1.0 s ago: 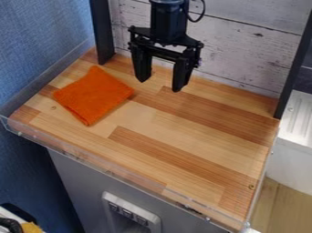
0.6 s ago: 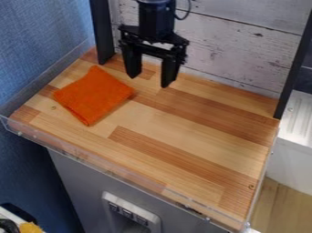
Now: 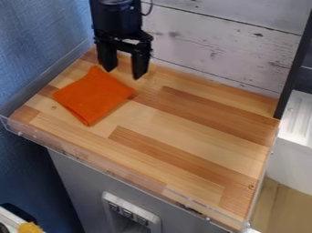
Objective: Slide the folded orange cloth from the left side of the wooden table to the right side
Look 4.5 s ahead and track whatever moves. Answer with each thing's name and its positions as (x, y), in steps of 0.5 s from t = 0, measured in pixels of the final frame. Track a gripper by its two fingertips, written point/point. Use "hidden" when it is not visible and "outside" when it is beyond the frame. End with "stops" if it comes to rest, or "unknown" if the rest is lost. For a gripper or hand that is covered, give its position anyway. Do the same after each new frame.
folded orange cloth: (93, 95) (93, 95) (93, 95) (93, 95) (95, 97) (102, 101) (126, 110) (153, 121) (181, 131) (195, 142)
black robot gripper: (109, 71)/(136, 79) (94, 65)/(117, 72) (90, 66)/(104, 71) (96, 76)/(100, 77) (107, 87)/(111, 87) (115, 100)/(119, 101) (139, 111)/(144, 112) (167, 122)/(172, 123) (195, 132)/(201, 134) (199, 131)/(218, 137)

